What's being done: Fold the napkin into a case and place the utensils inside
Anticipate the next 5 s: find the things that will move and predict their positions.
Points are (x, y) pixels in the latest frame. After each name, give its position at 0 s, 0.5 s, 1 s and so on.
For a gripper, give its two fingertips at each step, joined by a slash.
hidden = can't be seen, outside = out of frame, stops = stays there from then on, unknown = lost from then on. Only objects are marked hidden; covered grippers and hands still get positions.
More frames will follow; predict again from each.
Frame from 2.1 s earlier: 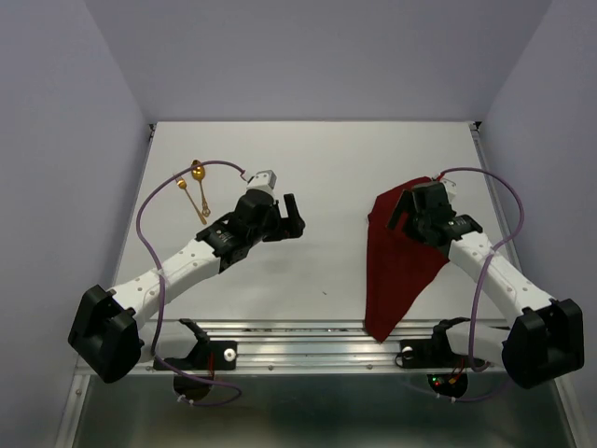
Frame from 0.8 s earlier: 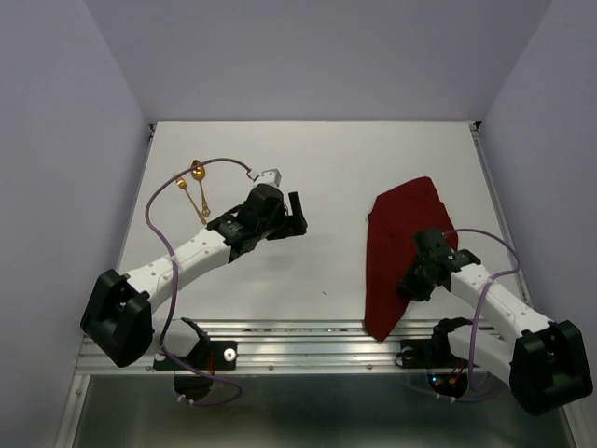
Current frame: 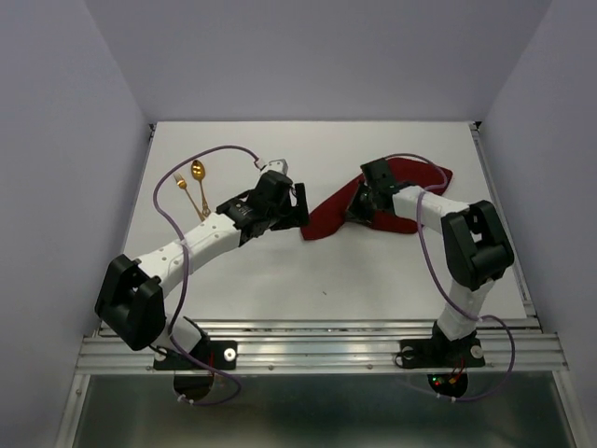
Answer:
dark red cloth napkin: (382, 198) (378, 201) (375, 203) (375, 203) (375, 203) (375, 202) (367, 176) (352, 128) (342, 184) (333, 215) (333, 214)
robot's left gripper: (279, 221)/(307, 217) (273, 231)/(293, 225) (283, 227)/(302, 221) (283, 233)/(300, 227) (293, 232)/(305, 228) (298, 229)/(298, 229) (298, 216)/(298, 216) (281, 82)/(281, 82) (266, 228)/(266, 228) (264, 237)/(264, 237) (264, 237)/(264, 237)
robot's right gripper: (343, 217)/(343, 217) (347, 214)/(373, 224) (366, 225)/(394, 235) (386, 218)/(413, 233) (397, 219)/(423, 236) (401, 228)/(423, 245) (409, 217)/(409, 217) (427, 87)/(427, 87) (413, 198)/(421, 203) (399, 248)/(412, 259) (395, 264)/(413, 281)

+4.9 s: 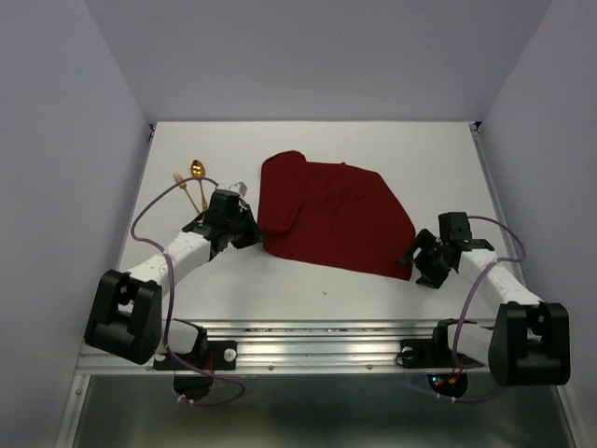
dark red cloth napkin: (333, 215) (332, 213) (332, 213) (332, 213) (329, 215) (328, 214) (329, 213) (327, 190) (334, 161) (362, 171) (358, 185)
robot's left gripper: (264, 238)/(264, 238) (265, 236)/(265, 236) (264, 237)/(264, 237) (260, 237)/(260, 237) (249, 233)/(249, 233) (252, 232)/(252, 232) (253, 232)/(253, 232) (259, 183)/(259, 183) (230, 74)/(230, 74) (204, 102)/(204, 102) (228, 137)/(228, 137)
robot's right gripper: (396, 263)/(414, 280) (390, 265)/(390, 265) (392, 255)/(406, 266) (395, 256)/(409, 268) (397, 258)/(410, 270) (392, 262)/(404, 273) (394, 270)/(394, 270) (409, 214)/(409, 214) (468, 91)/(468, 91) (547, 106)/(547, 106) (486, 140)/(486, 140)

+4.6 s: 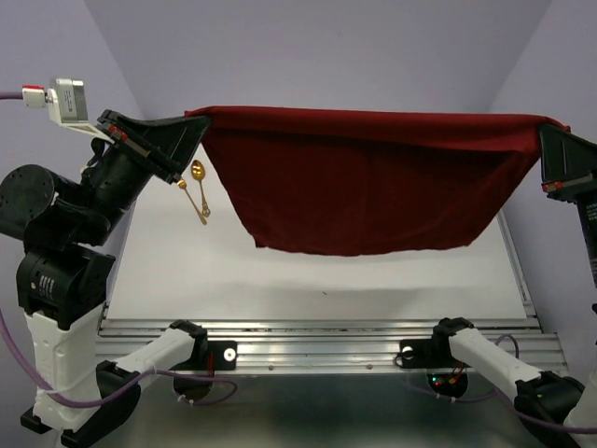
dark red cloth napkin: (368, 174) (356, 187) (345, 201) (333, 215) (333, 218) (333, 223) (333, 233) (335, 234) (338, 235) stops
robot's left gripper: (203, 113)/(203, 113) (240, 143)/(240, 143) (264, 166)/(264, 166) (263, 141)/(263, 141) (261, 153)/(261, 153) (255, 191)/(255, 191) (258, 228)/(258, 228) (264, 224)/(264, 224) (270, 244)/(270, 244) (264, 238)/(264, 238) (265, 256)/(265, 256)
robot's right gripper: (554, 116)/(554, 116) (467, 151)/(467, 151) (413, 172)/(413, 172) (399, 148)/(399, 148) (403, 152)/(403, 152) (413, 196)/(413, 196) (410, 236)/(410, 236) (419, 227)/(419, 227) (422, 239)/(422, 239) (422, 240)/(422, 240) (420, 257)/(420, 257)

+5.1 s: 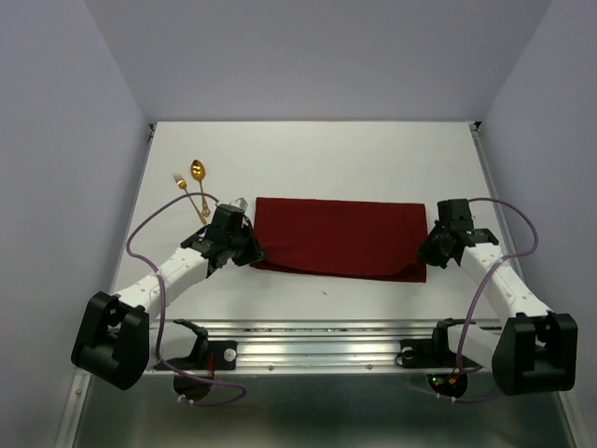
dark red cloth napkin: (340, 238) (341, 238) (341, 237) (341, 225) (341, 219) (341, 231) (342, 237) (344, 241) (344, 243) stops
robot's left gripper: (265, 255)/(265, 255) (266, 255)/(266, 255) (269, 234)/(269, 234) (278, 156)/(278, 156) (279, 156)/(279, 156) (271, 207)/(271, 207) (266, 234)/(266, 234) (265, 238)/(265, 238) (265, 244)/(265, 244) (263, 233)/(263, 233) (260, 244)/(266, 242)
robot's right gripper: (421, 257)/(421, 257) (422, 258)/(422, 258) (423, 244)/(423, 244) (418, 170)/(418, 170) (414, 157)/(414, 157) (418, 211)/(418, 211) (420, 243)/(420, 243) (421, 256)/(421, 256) (420, 267)/(420, 267) (429, 245)/(429, 245) (419, 271)/(429, 280)

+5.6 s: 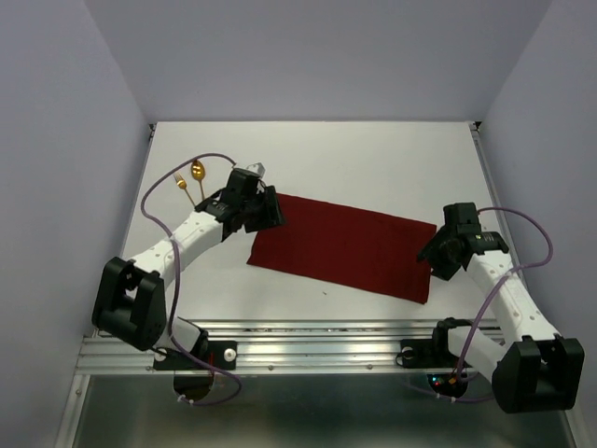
dark red cloth napkin: (345, 247) (345, 247) (342, 248) (340, 248) (340, 248) (336, 244) stops
robot's left gripper: (268, 225)/(284, 221) (276, 235)/(290, 233) (266, 253)/(279, 250) (289, 213)/(303, 209) (319, 213)/(330, 211) (299, 209)/(310, 207) (276, 206)/(288, 203) (258, 207)/(269, 203) (256, 207)/(270, 203) (248, 205)/(263, 200) (242, 230)/(258, 225)
robot's right gripper: (421, 260)/(433, 271) (418, 254)/(431, 264) (414, 242)/(427, 250) (376, 216)/(386, 220) (343, 216)/(349, 219) (378, 214)/(384, 218) (398, 214)/(404, 218) (400, 214)/(406, 219) (411, 218)/(422, 227) (412, 237)/(427, 247) (414, 239)/(426, 247)

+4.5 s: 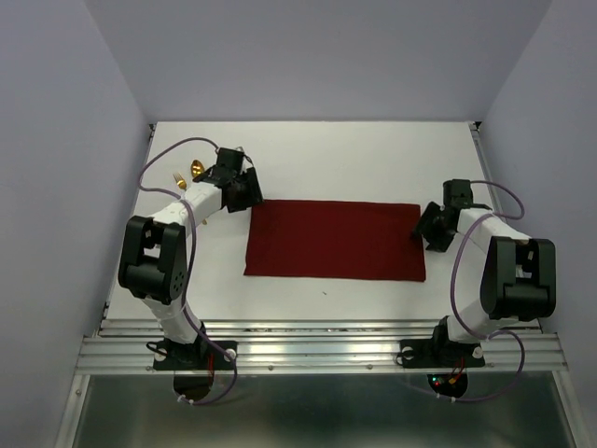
robot's left gripper: (246, 207)/(262, 202) (242, 231)/(258, 226) (249, 229)/(264, 223) (266, 230)/(280, 226) (279, 230)/(294, 226) (305, 235)/(320, 232) (282, 218)/(297, 214) (278, 235)/(281, 234) (283, 233)/(283, 233) (284, 233)/(284, 233) (293, 243)/(293, 243)
robot's right gripper: (412, 238)/(427, 247) (414, 239)/(426, 247) (420, 243)/(420, 243) (419, 233)/(419, 233) (379, 219)/(379, 219) (352, 219)/(352, 219) (354, 219)/(354, 219) (353, 219)/(353, 219) (331, 223)/(331, 223) (314, 219)/(314, 219) (308, 220)/(308, 220)

